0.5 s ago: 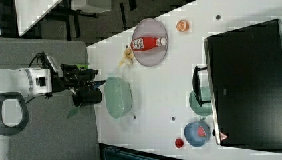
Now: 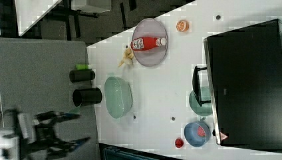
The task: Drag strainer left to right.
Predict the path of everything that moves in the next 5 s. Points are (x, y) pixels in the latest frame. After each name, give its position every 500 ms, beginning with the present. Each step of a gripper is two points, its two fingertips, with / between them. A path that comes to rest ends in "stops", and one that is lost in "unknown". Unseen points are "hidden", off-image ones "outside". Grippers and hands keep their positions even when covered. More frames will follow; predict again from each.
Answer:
green oval strainer: (118, 97) (118, 97) (118, 97) (118, 97) (120, 98) (122, 99) (123, 99) (129, 98) (139, 96) (153, 92) (166, 89)
black robot gripper: (81, 116)/(91, 138) (88, 110)/(96, 129) (95, 103)/(100, 121) (102, 97)/(105, 112) (112, 95)/(115, 111) (121, 94)/(125, 110) (125, 91)/(130, 108) (132, 89)/(137, 107) (144, 88)/(148, 107) (161, 84)/(164, 104) (176, 81)/(178, 102)

